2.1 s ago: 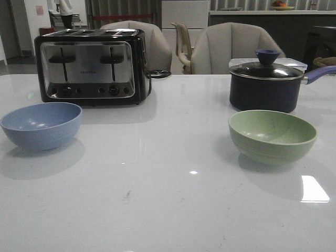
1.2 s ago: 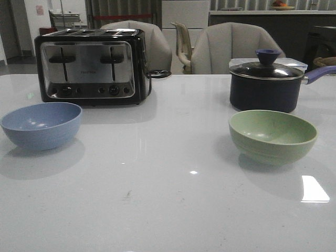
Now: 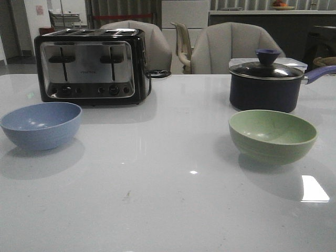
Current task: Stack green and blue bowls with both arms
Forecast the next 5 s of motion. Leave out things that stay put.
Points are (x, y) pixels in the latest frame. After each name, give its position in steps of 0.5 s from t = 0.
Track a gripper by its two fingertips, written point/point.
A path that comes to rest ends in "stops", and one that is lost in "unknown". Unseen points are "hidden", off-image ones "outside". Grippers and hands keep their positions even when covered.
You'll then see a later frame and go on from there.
green bowl: (273, 137) (273, 137) (273, 137) (273, 137) (276, 136) (254, 111) (163, 162) (161, 172) stops
robot's left gripper: outside outside outside outside outside outside outside outside outside outside outside/(18, 104)
robot's right gripper: outside outside (335, 99)/outside (291, 128)/(327, 132) (297, 143)/(312, 145) (281, 118)/(292, 119) (187, 158)/(198, 156) (178, 138)/(204, 136) (257, 85)/(287, 79) (335, 95)/outside outside

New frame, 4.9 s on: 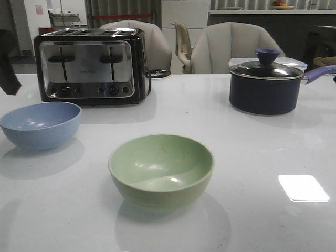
blue bowl: (41, 126) (41, 126) (45, 126) (44, 92) (116, 88) (155, 130) (160, 145) (159, 149) (159, 152) stops
robot's left gripper: outside/(9, 99) (8, 122)/(36, 123) (17, 131)/(27, 131) (11, 95)/(18, 95) (92, 82)/(98, 82) (136, 128)/(142, 129) (130, 130)/(154, 134) (83, 13)/(107, 8) outside outside outside

